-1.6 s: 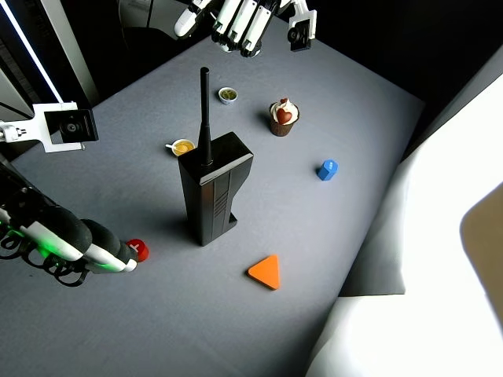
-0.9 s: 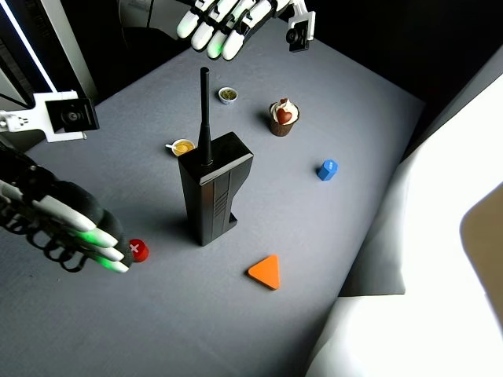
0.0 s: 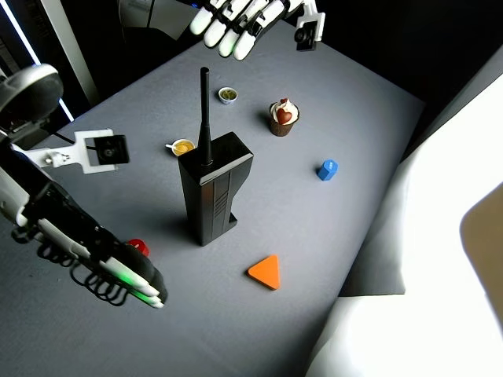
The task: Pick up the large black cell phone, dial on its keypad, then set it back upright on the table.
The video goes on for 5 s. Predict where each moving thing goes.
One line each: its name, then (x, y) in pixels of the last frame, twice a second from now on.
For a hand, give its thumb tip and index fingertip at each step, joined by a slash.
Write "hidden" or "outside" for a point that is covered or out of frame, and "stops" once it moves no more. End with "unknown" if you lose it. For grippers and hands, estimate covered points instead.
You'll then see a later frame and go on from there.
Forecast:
left robot hand: (53, 81)/(157, 290) (86, 84)/(177, 292) (116, 86)/(197, 292) (140, 86)/(214, 280) (163, 85)/(232, 267) (183, 87)/(244, 260) (197, 94)/(249, 259) (211, 103)/(253, 258) (216, 108)/(255, 262) (221, 113)/(257, 265) (226, 119)/(259, 269)
right robot hand: (208, 0)/(195, 31) (207, 0)/(195, 33) (206, 0)/(195, 34) (206, 0)/(193, 28) (206, 0)/(191, 21) (205, 0)/(191, 22) (202, 0)/(192, 33) (209, 0)/(199, 17) (211, 6)/(206, 34) (212, 12)/(212, 50) (214, 18)/(219, 66)

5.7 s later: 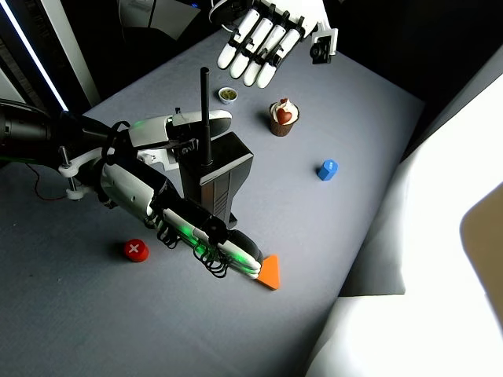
large black cell phone with antenna: (213, 184) (213, 184) (213, 184) (213, 183) (213, 183) (215, 177) (212, 154) (202, 125) (185, 104) (171, 85) (172, 80)
left robot hand: (229, 119)/(259, 265) (224, 124)/(251, 270) (221, 127)/(248, 262) (222, 128)/(249, 252) (222, 129)/(250, 243) (223, 134)/(257, 192) (209, 111)/(253, 137) (184, 78)/(244, 88) (154, 53)/(224, 48) (130, 32)/(208, 14) (130, 26)/(210, 6)
right robot hand: (216, 16)/(222, 66) (214, 14)/(221, 63) (214, 13)/(220, 63) (213, 13)/(219, 64) (212, 13)/(218, 64) (212, 13)/(218, 66) (213, 14)/(219, 65) (224, 26)/(228, 67) (250, 54)/(245, 75) (270, 78)/(257, 81) (270, 85)/(247, 80)

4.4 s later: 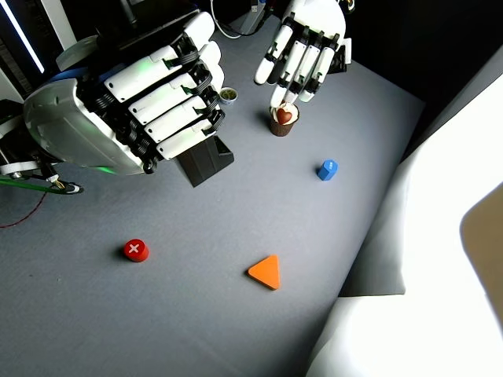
large black cell phone with antenna: (171, 86) (172, 81) (171, 77) (170, 75) (170, 75) (170, 75) (169, 75) (166, 75) (162, 75) (160, 81) (160, 95)
left robot hand: (130, 33)/(207, 16) (130, 27)/(210, 8) (128, 23)/(208, 3) (126, 19)/(205, 0) (126, 19)/(206, 0) (125, 19)/(205, 0) (125, 19)/(204, 0) (122, 17)/(202, 0) (118, 15)/(201, 0) (117, 20)/(201, 8) (120, 36)/(201, 27)
right robot hand: (270, 77)/(259, 81) (270, 84)/(249, 80) (258, 90)/(232, 76) (240, 93)/(212, 70) (231, 92)/(200, 63) (248, 101)/(219, 84) (265, 110)/(239, 104) (252, 110)/(226, 100) (239, 110)/(214, 95) (233, 101)/(210, 80) (239, 78)/(222, 47)

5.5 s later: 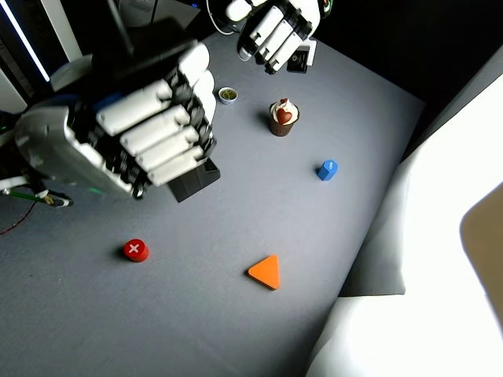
large black cell phone with antenna: (160, 108) (157, 132) (156, 153) (156, 160) (157, 161) (161, 157) (160, 160) (159, 163) (157, 163) (154, 163) (150, 163)
left robot hand: (122, 52)/(201, 46) (124, 79)/(196, 83) (126, 103)/(190, 115) (131, 111)/(189, 127) (140, 114)/(190, 130) (140, 113)/(194, 124) (138, 116)/(192, 128) (137, 120)/(191, 131) (134, 119)/(189, 130) (129, 120)/(185, 130) (123, 121)/(180, 130)
right robot hand: (244, 55)/(233, 15) (233, 76)/(215, 62) (220, 82)/(205, 100) (210, 36)/(221, 98) (213, 10)/(236, 96) (228, 28)/(254, 120) (229, 30)/(250, 122) (233, 38)/(253, 125) (241, 41)/(260, 123) (239, 38)/(258, 122) (237, 36)/(256, 120)

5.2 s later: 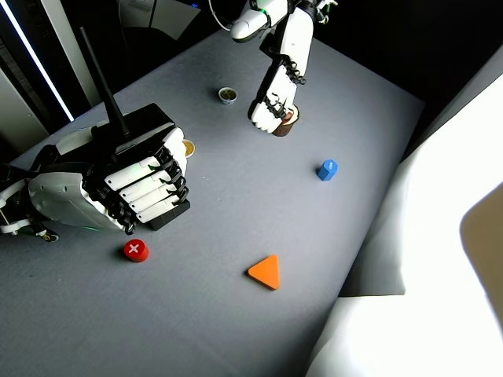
large black cell phone with antenna: (149, 163) (150, 165) (151, 165) (152, 164) (153, 165) (150, 167) (143, 164) (135, 160) stops
left robot hand: (120, 122)/(178, 130) (123, 124)/(181, 134) (128, 121)/(185, 135) (139, 118)/(194, 139) (143, 116)/(200, 147) (135, 107)/(205, 167) (120, 97)/(204, 177) (75, 75)/(200, 181) (70, 71)/(200, 184) (49, 47)/(191, 165) (22, 21)/(180, 141)

